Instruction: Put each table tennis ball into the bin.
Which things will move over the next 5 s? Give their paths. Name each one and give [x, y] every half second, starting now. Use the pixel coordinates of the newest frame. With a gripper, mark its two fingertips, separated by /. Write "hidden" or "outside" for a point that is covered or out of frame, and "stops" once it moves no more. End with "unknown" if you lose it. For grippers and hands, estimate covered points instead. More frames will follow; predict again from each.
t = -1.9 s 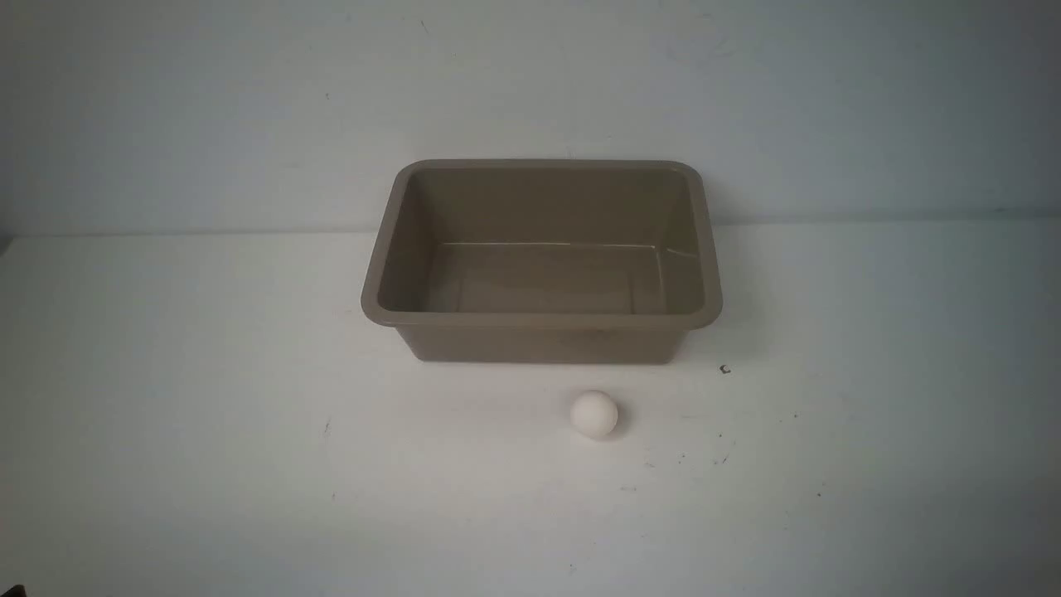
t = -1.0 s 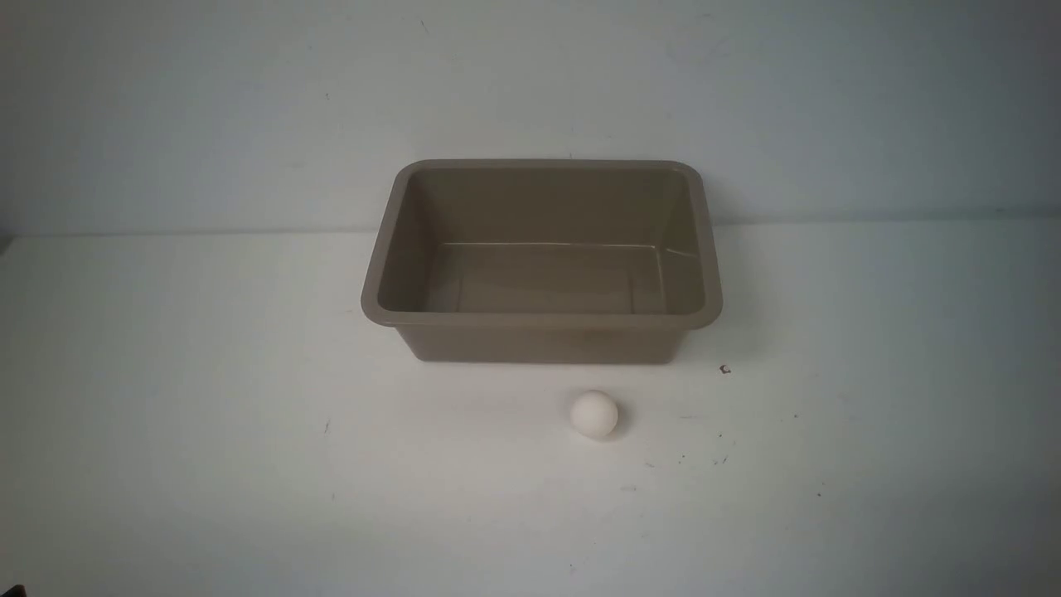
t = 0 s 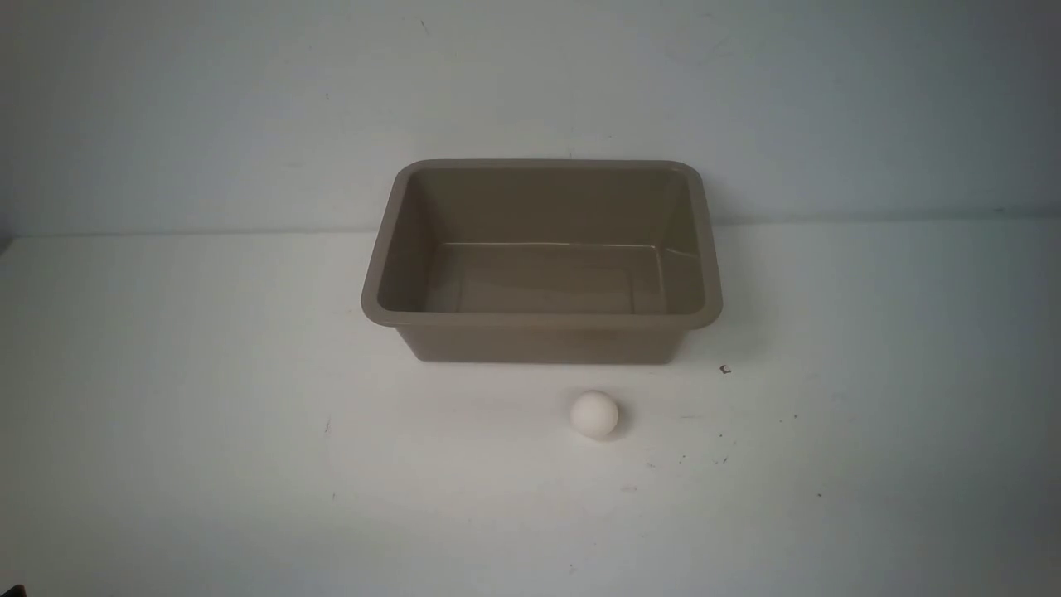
robot's right gripper: outside outside outside outside [940, 274]/[950, 271] [717, 385]/[722, 381] [625, 378]/[634, 370] [579, 404]/[621, 372] [569, 424]/[610, 392] [589, 416]/[631, 385] [576, 430]/[618, 398]

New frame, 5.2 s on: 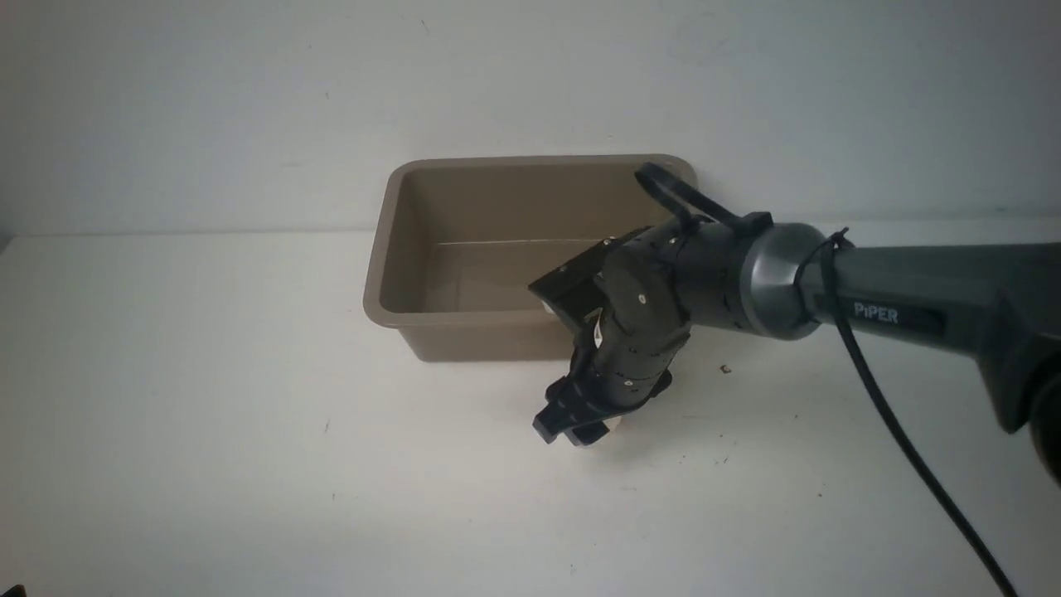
white table tennis ball: [599, 413] hidden hidden hidden [595, 314] [588, 324] stops
robot's right gripper: [574, 432]/[611, 405] [517, 408]/[549, 378] [550, 137]/[589, 113] [576, 238]/[610, 217] [572, 263]/[622, 233] outside [946, 200]/[947, 200] [892, 493]/[892, 493] [875, 483]/[875, 483] outside outside

